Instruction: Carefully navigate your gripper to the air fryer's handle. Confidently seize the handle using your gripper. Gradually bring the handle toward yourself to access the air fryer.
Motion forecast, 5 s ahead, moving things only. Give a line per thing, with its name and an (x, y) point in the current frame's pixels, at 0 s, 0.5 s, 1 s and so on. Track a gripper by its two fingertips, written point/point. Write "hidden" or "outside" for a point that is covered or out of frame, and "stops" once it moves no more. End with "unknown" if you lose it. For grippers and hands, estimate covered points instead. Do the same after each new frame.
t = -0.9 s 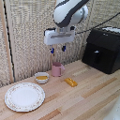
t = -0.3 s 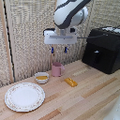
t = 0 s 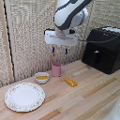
gripper: (66, 53)/(54, 52) (68, 54)/(58, 52) (71, 55)/(63, 52) (75, 54)/(67, 51) (83, 53)/(75, 50) (90, 52)/(82, 50) (95, 55)/(87, 52) (98, 57)/(90, 54) (101, 56)/(94, 53) (100, 56)/(94, 54) (99, 56)/(95, 55)

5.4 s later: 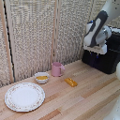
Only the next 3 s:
black air fryer drawer with handle: (99, 58) (98, 59) (96, 60) (95, 61) (93, 62) (90, 64) (88, 64)
gripper: (98, 57)/(95, 56) (96, 58)/(93, 57) (93, 59)/(90, 58) (91, 60)/(87, 59) (87, 64)/(84, 63) (81, 66)/(77, 65) (81, 63)/(75, 61)

